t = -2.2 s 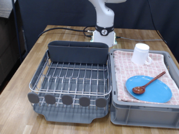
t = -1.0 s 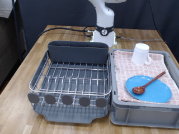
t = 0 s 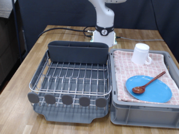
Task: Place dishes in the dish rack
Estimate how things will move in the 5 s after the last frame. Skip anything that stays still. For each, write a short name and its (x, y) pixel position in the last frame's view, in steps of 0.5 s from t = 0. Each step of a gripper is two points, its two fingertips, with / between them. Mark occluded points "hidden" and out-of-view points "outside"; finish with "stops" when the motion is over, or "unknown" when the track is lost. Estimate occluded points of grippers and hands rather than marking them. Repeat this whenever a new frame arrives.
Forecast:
gripper: outside outside (153, 8)/(177, 12) (159, 21)/outside (161, 40)/outside (159, 48)/outside (151, 63)/(170, 70) (146, 71)/(165, 78) (143, 76)/(162, 83) (142, 79)/(161, 85) (146, 81)/(156, 85)

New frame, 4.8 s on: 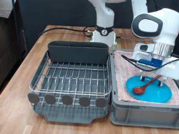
brown wooden spoon: (147, 84) (149, 85) (148, 83) (144, 70) (134, 57) (117, 48) (109, 43) (104, 39) (98, 34) (96, 33) (93, 36)
gripper: (142, 80)/(159, 86) (148, 82)/(153, 84) (149, 81)/(151, 81) (147, 68)/(149, 68) (137, 52)/(139, 53) (123, 48)/(124, 49) (109, 40)/(109, 41) (105, 38)/(105, 39) (101, 34)/(101, 35) (99, 33)/(99, 34) (95, 36)/(95, 36)

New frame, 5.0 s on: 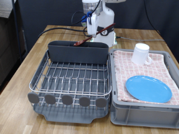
brown wooden spoon: (93, 36) (86, 39) (85, 41) stops
gripper: (95, 36)/(95, 36) (89, 38)/(89, 38) (86, 41)/(85, 42) (86, 37)/(85, 42) (92, 25)/(92, 32) (105, 16)/(109, 22) (120, 14)/(129, 19) (125, 15)/(140, 20) (135, 22)/(152, 28) (140, 41)/(158, 46) (137, 54)/(154, 59)

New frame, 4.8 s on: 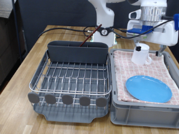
blue plate: (149, 89) (149, 89) (149, 89) (149, 89) (149, 89) (149, 89) (149, 89) (149, 89) (149, 89) (152, 90) (158, 90)
gripper: (139, 51)/(157, 56) (137, 55)/(155, 59) (133, 58)/(151, 60) (131, 61)/(148, 62) (130, 65)/(147, 66) (131, 69)/(148, 70) (133, 72)/(150, 73) (133, 74)/(150, 77) (133, 76)/(150, 78) (135, 77)/(146, 78) (140, 77)/(141, 77)

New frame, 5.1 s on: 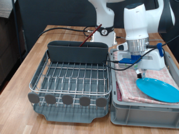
gripper: (141, 77)/(141, 77) (141, 77)/(142, 77) (140, 76)/(140, 76) (137, 72)/(137, 72) (137, 70)/(143, 71) (133, 70)/(149, 71) (133, 72)/(151, 73) (134, 75)/(153, 76) (135, 78)/(154, 78) (136, 80)/(155, 80) (136, 80)/(155, 81)

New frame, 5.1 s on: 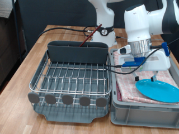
blue plate: (159, 91) (163, 92) (163, 92) (156, 90) (151, 85) (143, 78) (128, 63) (120, 56) (103, 49) (83, 44) (75, 42)
gripper: (138, 80)/(154, 81) (142, 81)/(146, 81) (144, 81)/(144, 81) (138, 76)/(138, 76) (134, 68)/(134, 68) (129, 62)/(130, 62) (119, 45)/(119, 45) (113, 36)/(113, 37) (96, 29)/(96, 29) (70, 24)/(71, 24) (66, 22)/(66, 23)

